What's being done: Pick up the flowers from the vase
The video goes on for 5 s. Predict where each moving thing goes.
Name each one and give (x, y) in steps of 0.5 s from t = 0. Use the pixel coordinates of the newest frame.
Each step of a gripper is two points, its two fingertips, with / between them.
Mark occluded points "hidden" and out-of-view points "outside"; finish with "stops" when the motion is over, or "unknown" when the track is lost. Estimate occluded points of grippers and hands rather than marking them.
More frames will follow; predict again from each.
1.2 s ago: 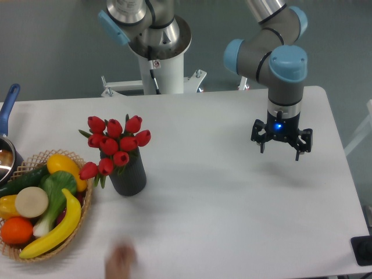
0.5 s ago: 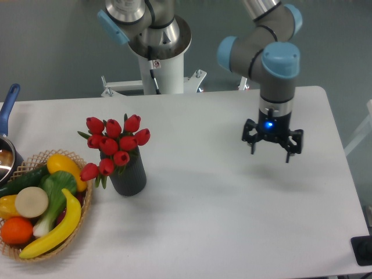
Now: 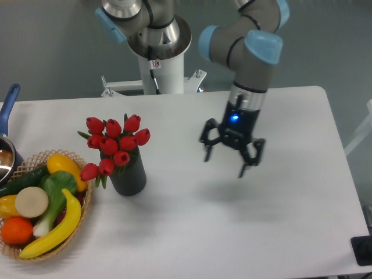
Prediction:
red tulip bouquet: (115, 146) (115, 146) (115, 146) (115, 146) (115, 145) (117, 145) (122, 129) (130, 109) (149, 92) (187, 99) (239, 136)
gripper: (241, 175)/(209, 160) (188, 170)/(159, 150) (154, 156)/(128, 133) (130, 163)/(108, 137) (116, 157)/(114, 155) (118, 156)/(118, 156) (115, 147)/(115, 147) (123, 125)/(123, 125) (134, 114)/(134, 114) (175, 109)/(175, 109) (235, 157)/(235, 157)

